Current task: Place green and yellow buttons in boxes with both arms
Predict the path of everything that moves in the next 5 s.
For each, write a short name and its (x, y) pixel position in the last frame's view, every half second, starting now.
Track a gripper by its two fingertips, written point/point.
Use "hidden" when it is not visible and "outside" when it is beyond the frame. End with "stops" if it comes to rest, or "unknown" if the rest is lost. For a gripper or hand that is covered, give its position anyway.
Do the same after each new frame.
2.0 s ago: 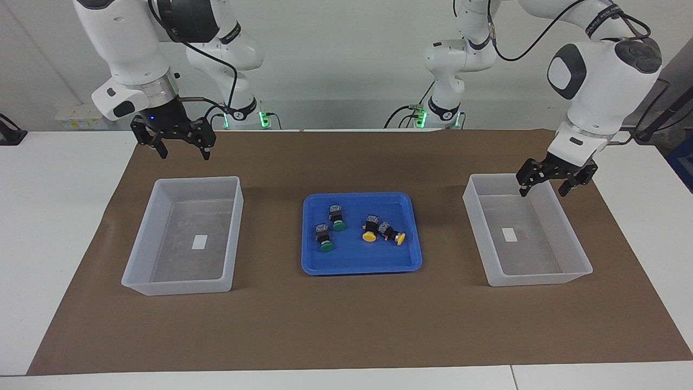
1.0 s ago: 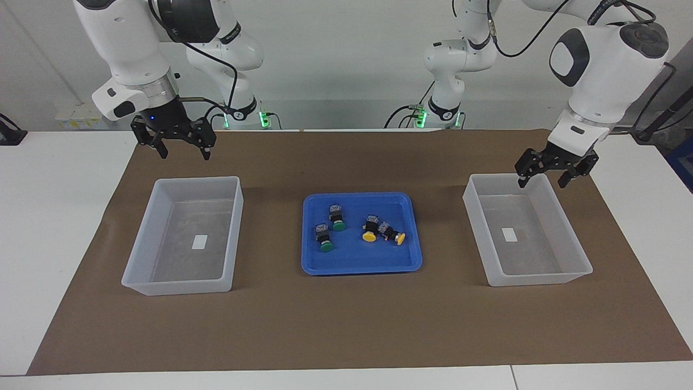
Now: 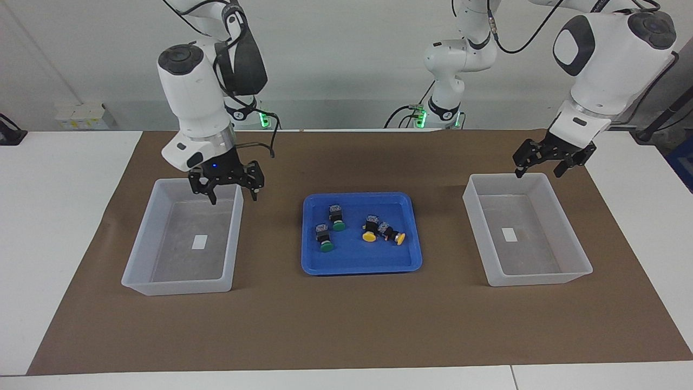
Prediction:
green push button: (324, 238) (324, 238) (324, 238) (324, 238) (324, 238) (319, 236) (312, 234) (269, 231) (219, 235) (187, 248) (180, 254)
robot's left gripper: (521, 175)/(557, 174) (521, 174)/(556, 174) (521, 174)/(556, 173) (505, 175)/(540, 174) (494, 182)/(528, 180) (483, 193)/(517, 190) (464, 205)/(497, 202) (452, 211)/(483, 207) (429, 216)/(459, 210) (407, 224)/(434, 215) (391, 231)/(412, 216)
robot's right gripper: (216, 202)/(253, 199) (264, 220)/(298, 214) (291, 230)/(322, 223) (306, 238)/(336, 231) (309, 242)/(338, 235) (315, 243)/(332, 239) (313, 240)/(325, 237) (239, 234)/(254, 232) (194, 238)/(209, 237) (177, 251)/(191, 251) (171, 259)/(184, 259)

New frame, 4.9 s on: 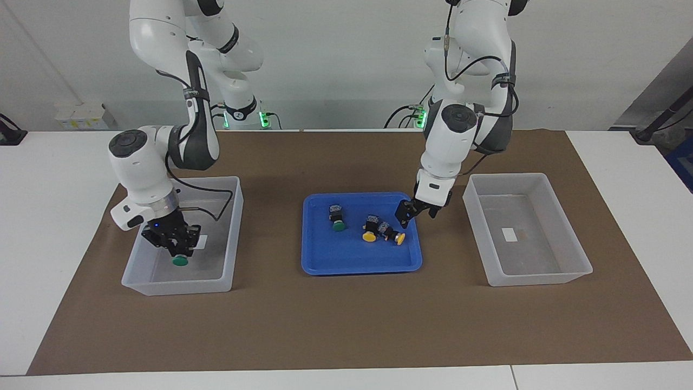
green push button: (337, 218) (337, 218) (337, 218) (337, 218) (337, 218) (337, 218) (337, 218) (337, 218) (337, 218) (327, 217) (279, 217)
yellow push button: (392, 233) (392, 233) (392, 233) (393, 232) (398, 234) (413, 238) (453, 243) (509, 247) (526, 249) (513, 249) (508, 249)
robot's left gripper: (394, 230)/(416, 216) (384, 237)/(401, 219) (383, 242)/(397, 225) (386, 241)/(394, 232) (388, 243)/(396, 234) (409, 247)/(418, 238) (475, 250)/(486, 242) (527, 246)/(540, 242) (508, 249)/(521, 247) (503, 249)/(517, 247) (498, 246)/(526, 243)
robot's right gripper: (171, 258)/(185, 259) (169, 261)/(186, 261) (161, 251)/(195, 251) (180, 211)/(216, 210) (200, 199)/(236, 198) (249, 197)/(283, 194) (297, 217)/(328, 211) (326, 221)/(354, 215) (323, 221)/(344, 217) (323, 218)/(336, 217) (261, 213)/(275, 213)

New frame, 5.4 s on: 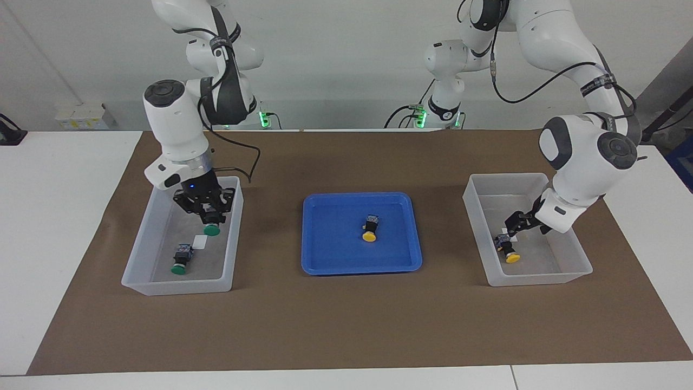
green push button: (211, 222) (199, 236) (201, 251) stops
yellow push button: (370, 229) (370, 229) (370, 229) (370, 229) (370, 229) (370, 229) (371, 229) (380, 233) (409, 240) (494, 246) (541, 237)
robot's left gripper: (512, 235)/(542, 232) (474, 232)/(502, 227) (411, 237)/(439, 233) (383, 235)/(412, 236) (362, 229)/(390, 234) (359, 226)/(386, 233) (363, 228)/(377, 232) (368, 231)/(380, 234) (395, 237)/(409, 238) (490, 244)/(503, 242) (541, 234)/(555, 233)
robot's right gripper: (207, 221)/(222, 221) (193, 236)/(208, 236) (196, 251)/(210, 251) (185, 248)/(215, 248) (180, 219)/(215, 219) (163, 180)/(202, 181) (162, 166)/(200, 167) stops

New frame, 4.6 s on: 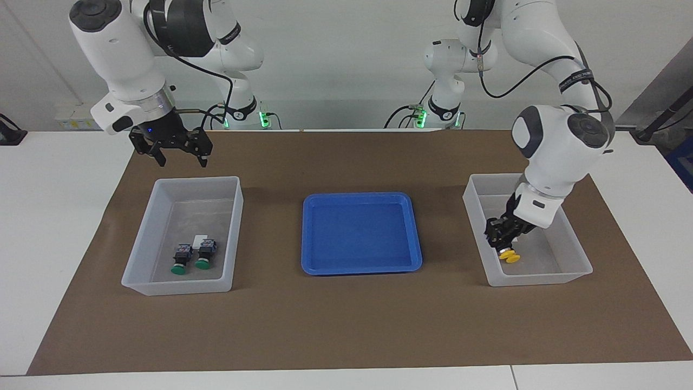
yellow push button: (504, 246) (555, 234) (541, 233) (532, 235) stops
robot's left gripper: (507, 242)/(520, 239) (546, 232)/(560, 232) (530, 232)/(543, 231) (526, 230)/(549, 230) (541, 217)/(570, 217) (522, 189)/(554, 190) (494, 176)/(527, 178) (497, 170)/(535, 172) (509, 175)/(547, 175) (515, 179)/(553, 180) (516, 179)/(553, 179)

